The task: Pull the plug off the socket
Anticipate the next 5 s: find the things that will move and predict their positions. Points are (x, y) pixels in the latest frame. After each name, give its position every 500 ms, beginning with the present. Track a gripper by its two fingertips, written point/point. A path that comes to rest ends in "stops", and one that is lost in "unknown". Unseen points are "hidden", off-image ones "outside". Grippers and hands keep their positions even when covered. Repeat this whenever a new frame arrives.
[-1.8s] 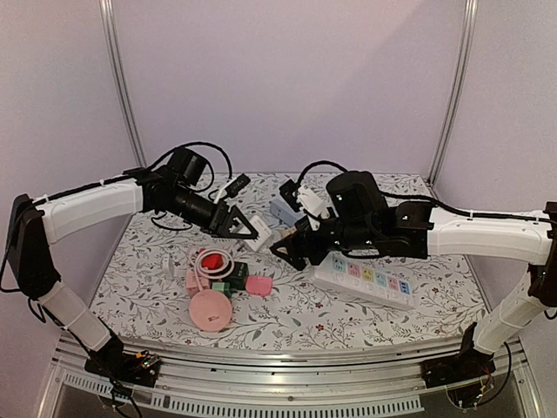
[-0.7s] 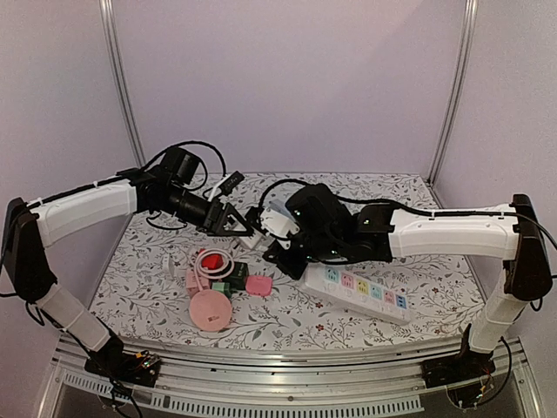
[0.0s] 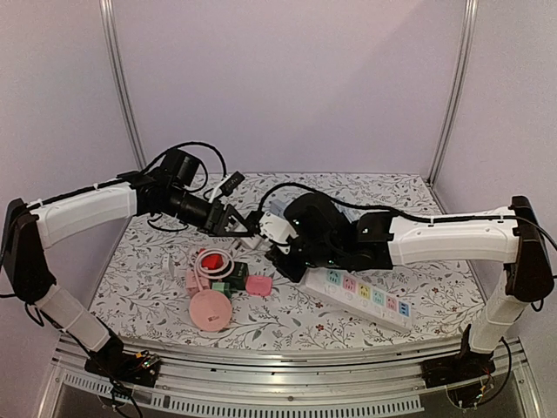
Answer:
white cube socket adapter: (250, 236) (250, 237) (251, 239) (259, 239) (260, 242) (256, 238) (254, 233) (258, 234) (255, 234) stops

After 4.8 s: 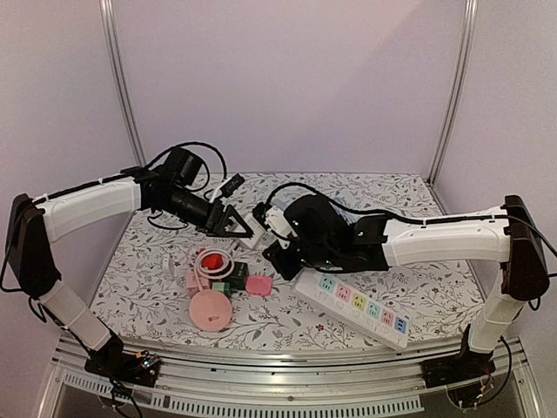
white cube socket adapter: (250, 233) (254, 236) (250, 233) (245, 230) (247, 229) (245, 226) (244, 224) (248, 225) (245, 222) (239, 218) (243, 221)
white power strip with colored sockets: (352, 307) (353, 307) (352, 309) (345, 309) (346, 309) (344, 310) stops
robot's left gripper: (241, 235)/(250, 234) (242, 235)/(253, 236) (241, 235)/(250, 235) (234, 233)/(243, 232) (236, 232)/(247, 232) (238, 231)/(246, 230) (236, 228)/(243, 225) (236, 227)/(246, 227) (237, 227)/(247, 227) (231, 222)/(238, 220) (231, 223)/(240, 223)
robot's right gripper: (267, 253)/(270, 250) (266, 255)/(269, 252) (267, 255)/(270, 252) (261, 251)/(264, 248) (262, 252)/(265, 249) (265, 250)/(269, 247) (264, 245)/(267, 242) (264, 247)/(268, 244) (266, 247)/(270, 243) (262, 241)/(265, 239) (260, 242)/(264, 239)

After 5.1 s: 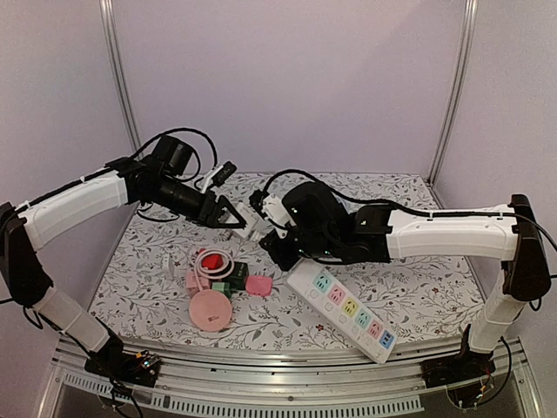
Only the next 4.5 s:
white cube socket adapter: (244, 221) (229, 214) (215, 208) (229, 222) (243, 236) (252, 245) stops
white power strip with colored sockets: (342, 310) (350, 301) (358, 292) (363, 297) (367, 301) stops
robot's left gripper: (232, 223)/(242, 224) (220, 230)/(233, 232) (201, 210)/(216, 212) (217, 220)/(233, 224) (245, 229)/(261, 234) (243, 240)/(261, 247) (243, 231)/(271, 238) (165, 187)/(192, 178) (126, 219)/(153, 209) (116, 222)/(144, 213)
robot's right gripper: (262, 243)/(265, 240) (270, 239)/(274, 235) (327, 199)/(331, 196) (370, 199)/(374, 198) (363, 221)/(377, 221) (363, 218)/(388, 219) (370, 220)/(399, 222) (401, 219)/(429, 226) (425, 216)/(453, 225) (434, 218)/(462, 226)

